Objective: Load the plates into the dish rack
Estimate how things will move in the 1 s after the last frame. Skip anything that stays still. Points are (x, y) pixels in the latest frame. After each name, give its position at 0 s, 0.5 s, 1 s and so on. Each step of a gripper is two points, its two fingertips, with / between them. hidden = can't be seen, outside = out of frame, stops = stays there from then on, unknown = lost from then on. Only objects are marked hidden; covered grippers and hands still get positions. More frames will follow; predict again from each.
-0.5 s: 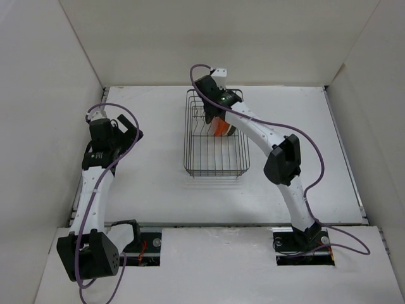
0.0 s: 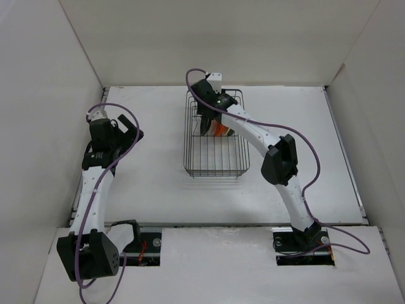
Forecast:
robot's left gripper: (124, 146)/(141, 132) (123, 146)/(140, 131) (111, 129)/(129, 113)
robot's right gripper: (206, 108)/(218, 108) (206, 102)/(230, 99) (291, 116)/(320, 119)

